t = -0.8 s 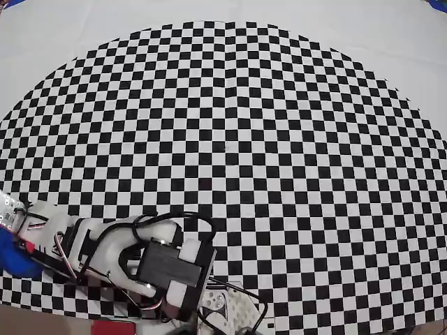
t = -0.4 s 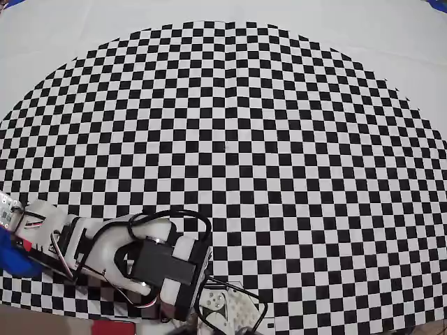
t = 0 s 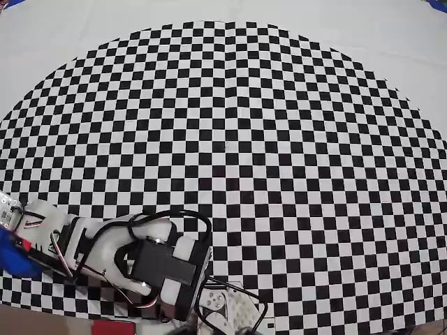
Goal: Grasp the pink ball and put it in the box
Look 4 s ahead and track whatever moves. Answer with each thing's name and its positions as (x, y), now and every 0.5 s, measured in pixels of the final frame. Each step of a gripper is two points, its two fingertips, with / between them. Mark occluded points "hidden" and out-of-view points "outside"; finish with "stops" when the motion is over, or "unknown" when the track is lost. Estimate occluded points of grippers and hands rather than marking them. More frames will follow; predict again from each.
gripper: (10, 206)/(7, 216) (10, 207)/(5, 232) (8, 200)/(2, 225) (7, 141)/outside (92, 79)/(73, 69) (166, 86)/(166, 84) (210, 133)/(210, 133) (219, 148)/(219, 148) (218, 149)/(218, 148)

